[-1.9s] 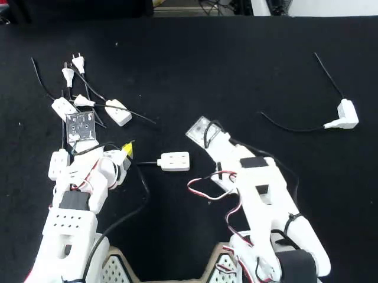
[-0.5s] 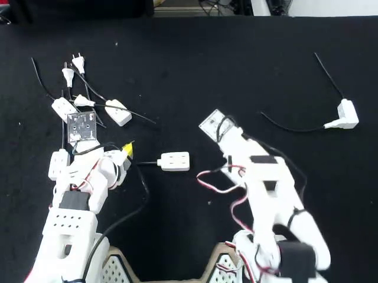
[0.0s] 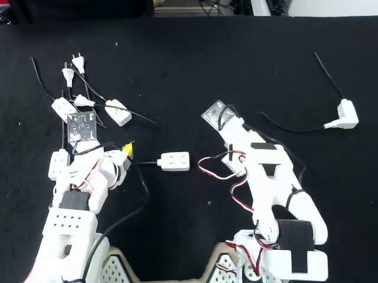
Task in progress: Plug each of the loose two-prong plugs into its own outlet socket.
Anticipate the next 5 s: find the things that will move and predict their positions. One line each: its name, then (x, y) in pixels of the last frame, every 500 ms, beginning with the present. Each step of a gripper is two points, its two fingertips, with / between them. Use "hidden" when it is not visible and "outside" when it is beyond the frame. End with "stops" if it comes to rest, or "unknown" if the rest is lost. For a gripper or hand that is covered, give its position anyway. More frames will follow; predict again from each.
right gripper: (237, 165)/(243, 160) (232, 175)/(239, 171) (232, 179)/(239, 175) (231, 176)/(238, 172) (227, 173)/(234, 169) (223, 171)/(229, 166) (218, 168)/(224, 163) (225, 171)/(232, 167) (232, 174)/(239, 170) (235, 181)/(242, 177) (234, 177)/(241, 173)

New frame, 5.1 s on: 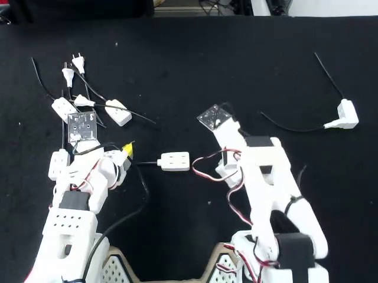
left gripper: (132, 142)/(109, 147) (132, 142)/(109, 147) (132, 142)/(109, 147) (133, 141)/(108, 146) (133, 139)/(106, 144) (136, 142)/(110, 146) (144, 145)/(117, 148) (145, 143)/(117, 146) (146, 140)/(117, 143) (146, 140)/(117, 143) (138, 140)/(110, 145)
right gripper: (233, 176)/(240, 172) (231, 173)/(238, 169) (228, 171)/(235, 167) (205, 169)/(211, 164) (168, 166)/(173, 161) (161, 162)/(166, 156) (161, 160)/(166, 155) (160, 164)/(165, 158) (159, 167)/(164, 161) (162, 167)/(167, 161) (169, 170)/(175, 164)

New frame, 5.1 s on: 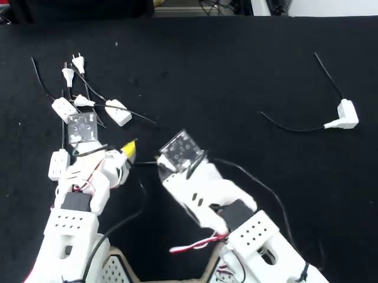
left gripper: (136, 140)/(108, 145) (136, 148)/(111, 152) (135, 156)/(113, 159) (139, 160)/(117, 163) (143, 165)/(121, 166) (146, 168)/(124, 169) stops
right gripper: (170, 170)/(177, 165) (174, 163)/(181, 158) (178, 156)/(185, 152) (183, 155)/(190, 151) (188, 154)/(195, 150) (190, 153)/(197, 149) (185, 153)/(193, 149) (180, 153)/(188, 150) (176, 153)/(184, 150) stops

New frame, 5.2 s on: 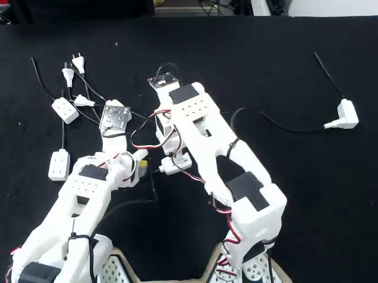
white two-prong plug with black cord: (178, 154) (178, 154) (180, 153) (185, 152) (193, 149) (196, 149) (196, 151) (189, 153) (186, 151) (185, 149) (184, 149)
right gripper: (175, 153)/(182, 150) (175, 153)/(182, 150) (176, 153)/(184, 150) (181, 151)/(189, 148) (190, 149)/(197, 146) (193, 149)/(201, 146) (193, 151)/(200, 148) (186, 153)/(194, 150) (183, 151)/(190, 148) stops

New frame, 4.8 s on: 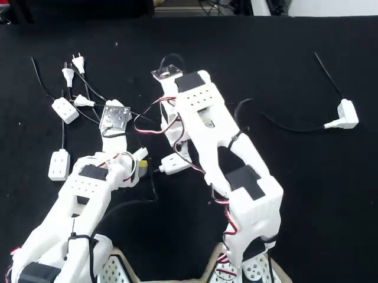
white outlet socket with black cord: (176, 162) (176, 163) (176, 163) (175, 165) (175, 166) (176, 166) (177, 166) (176, 167) (176, 170) (176, 174) (176, 177)
white two-prong plug with black cord: (184, 148) (185, 150) (186, 151) (187, 153) (185, 154) (186, 157) (184, 158) (186, 158) hidden hidden hidden
left gripper: (146, 167)/(123, 168) (146, 167)/(123, 168) (146, 167)/(123, 168) (146, 167)/(123, 168) (146, 167)/(123, 168) (146, 167)/(123, 168) (119, 154)/(98, 162) (94, 145)/(76, 159) (86, 143)/(69, 159) (81, 143)/(64, 160) (76, 142)/(60, 160)
right gripper: (180, 148)/(188, 145) (181, 150)/(189, 147) (182, 151)/(190, 148) (183, 153)/(191, 150) (182, 154)/(190, 152) (183, 157)/(191, 154) (181, 158)/(188, 155) (183, 160)/(189, 156) (185, 164)/(190, 159) (187, 169)/(190, 162) (188, 173)/(190, 166)

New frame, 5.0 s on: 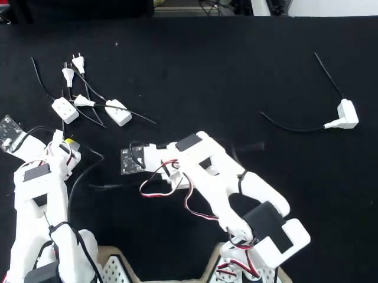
white outlet socket with black cord: (176, 177) (233, 141) (286, 111) (315, 101) (307, 100) (297, 105) (294, 109) (295, 106) (304, 101) (315, 104) (321, 105)
left gripper: (76, 142)/(60, 160) (81, 140)/(64, 157) (84, 139)/(67, 155) (87, 139)/(69, 155) (100, 139)/(80, 153) (107, 139)/(87, 152) stops
right gripper: (188, 173)/(190, 166) (245, 140)/(251, 137) (298, 112)/(307, 112) (325, 103)/(334, 104) (317, 101)/(325, 102) (307, 106)/(316, 107) (304, 109)/(312, 110) (305, 106)/(314, 108) (313, 103)/(322, 104) (324, 107)/(332, 110) (327, 108)/(337, 112)

